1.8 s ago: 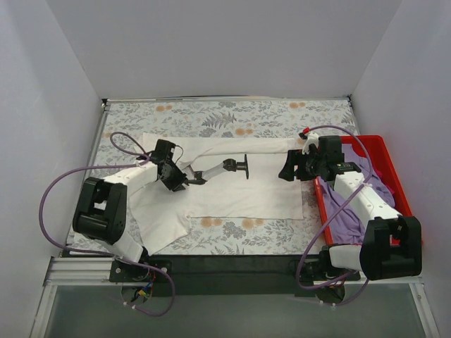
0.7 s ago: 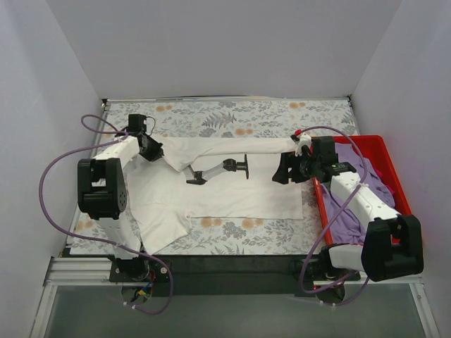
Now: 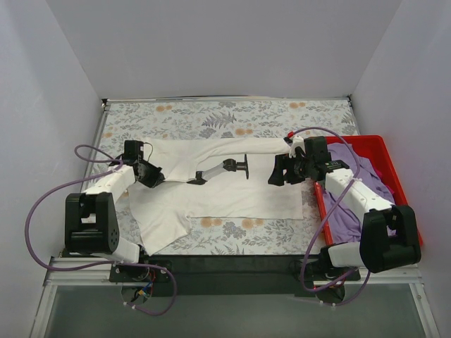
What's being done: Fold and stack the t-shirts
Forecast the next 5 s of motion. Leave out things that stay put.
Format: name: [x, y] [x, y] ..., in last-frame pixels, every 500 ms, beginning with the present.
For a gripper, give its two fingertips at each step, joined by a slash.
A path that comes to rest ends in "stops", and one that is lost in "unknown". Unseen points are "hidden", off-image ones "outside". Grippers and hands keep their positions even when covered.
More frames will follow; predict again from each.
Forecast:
robot's left gripper: [164, 181]/[165, 179] [168, 188]/[171, 183] [158, 188]/[164, 176] [159, 189]/[163, 182] [157, 189]/[159, 186] [158, 194]/[159, 192] [148, 189]/[155, 178] [139, 160]/[146, 150] [140, 155]/[142, 153] [134, 165]/[139, 158] [125, 160]/[134, 150]
robot's right gripper: [269, 181]/[281, 178] [269, 181]/[281, 178] [269, 181]/[281, 178] [269, 181]/[281, 178] [269, 181]/[281, 178] [269, 181]/[281, 178] [269, 168]/[282, 166] [267, 158]/[281, 157] stops

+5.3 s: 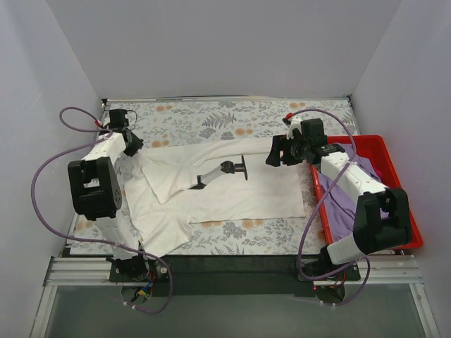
robot's left gripper: [136, 152]/[140, 148] [134, 157]/[136, 155] [132, 156]/[135, 154] [132, 156]/[135, 154] [132, 156]/[134, 154] [130, 157]/[132, 154] [130, 157]/[133, 153] [124, 157]/[131, 147] [139, 155]/[148, 145] [154, 156]/[164, 147] [159, 156]/[170, 149]
robot's right gripper: [267, 161]/[280, 159] [272, 146]/[285, 146] [277, 137]/[288, 140] [277, 134]/[284, 135] [282, 140]/[283, 140] [288, 148]/[289, 148] [286, 150]/[292, 148] [250, 133]/[257, 131] [238, 149]/[245, 148] [242, 161]/[248, 158] [246, 164]/[252, 162]

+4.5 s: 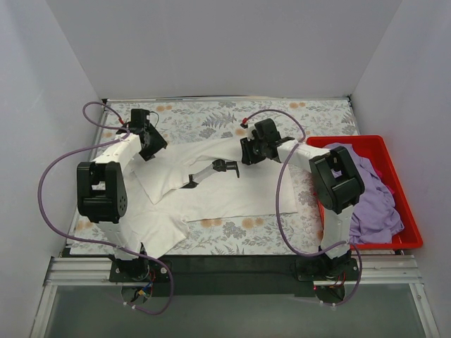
robot's left gripper: [154, 156]/[164, 148] [161, 155]/[172, 148] [203, 146]/[208, 145] [206, 162]/[210, 162] [190, 152]/[198, 149] [148, 157]/[156, 151] [143, 155]/[151, 149] [141, 152]/[148, 147] [140, 150]/[149, 143] [144, 151]/[155, 142] [152, 178]/[164, 169]
robot's right gripper: [242, 161]/[248, 159] [246, 163]/[252, 161] [264, 153]/[271, 152] [272, 156]/[279, 156] [276, 143]/[284, 143] [277, 142]/[285, 142] [276, 149]/[284, 150] [281, 152]/[282, 152] [281, 153]/[284, 153] [273, 145]/[283, 145] [267, 176]/[279, 175]

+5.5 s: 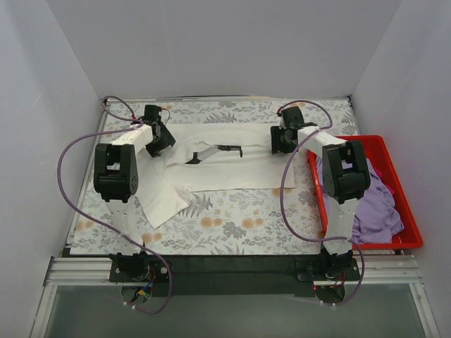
robot's left gripper: [161, 155]/[172, 147] [152, 160]/[164, 150] [137, 182]/[146, 172] [130, 179]/[139, 169] [133, 182]/[139, 176] [134, 182]/[136, 180] [132, 186]/[134, 184] [130, 189]/[132, 187] [125, 189]/[126, 187] [124, 173]/[126, 171] [125, 168]/[127, 166]
robot's right gripper: [274, 153]/[285, 152] [276, 155]/[291, 155] [282, 181]/[294, 181] [282, 181]/[294, 181] [284, 181]/[296, 181] [288, 183]/[300, 183] [287, 187]/[298, 187] [289, 185]/[294, 185] [294, 192]/[295, 192] [290, 171]/[291, 171] [291, 159]/[293, 159]

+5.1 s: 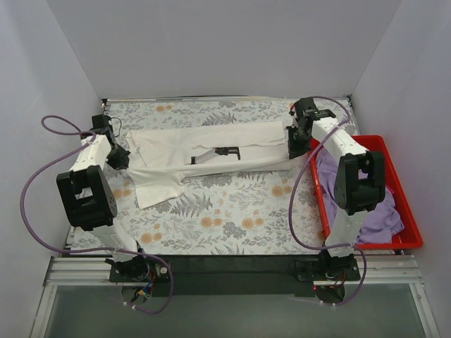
robot's left gripper: [125, 169]/[127, 167] [127, 163]/[129, 161] [128, 162]/[130, 160] [130, 163]/[132, 161] [127, 164]/[136, 153] [128, 186]/[140, 171] [144, 200]/[151, 193] [144, 182]/[146, 180] [147, 136]/[149, 134] [155, 128]/[157, 126] [155, 116]/[157, 115]
robot's right gripper: [291, 158]/[292, 158] [289, 153]/[290, 153] [289, 155]/[290, 155] [288, 155]/[289, 155] [284, 155]/[293, 155] [279, 153]/[293, 153] [279, 168]/[293, 167] [281, 168]/[295, 168] stops

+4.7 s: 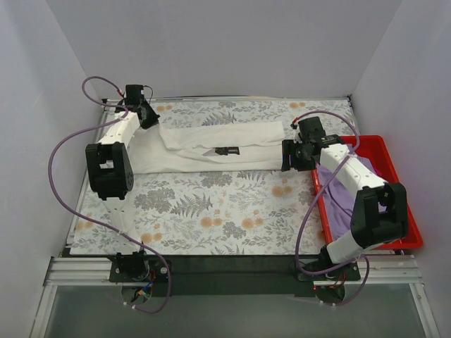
white t-shirt with black print: [204, 148] [204, 147] [204, 148] [204, 148] [204, 149] [203, 156] [202, 162] [202, 168] stops
robot's left gripper: [156, 123]/[157, 122] [160, 118]/[162, 117] [154, 128]/[167, 120] [126, 155]/[136, 144] [129, 165]/[135, 159] [116, 189]/[123, 179] [120, 168]/[131, 154] [145, 163]/[157, 151] [161, 168]/[170, 158] [167, 166]/[169, 164] [167, 172]/[169, 170]
robot's right gripper: [283, 169]/[297, 169] [282, 170]/[297, 170] [281, 168]/[296, 168] [277, 158]/[287, 158] [275, 164]/[284, 165] [279, 180]/[288, 181] [278, 162]/[288, 162] [277, 165]/[284, 166] [277, 158]/[287, 159] [278, 163]/[288, 164] [278, 165]/[288, 166]

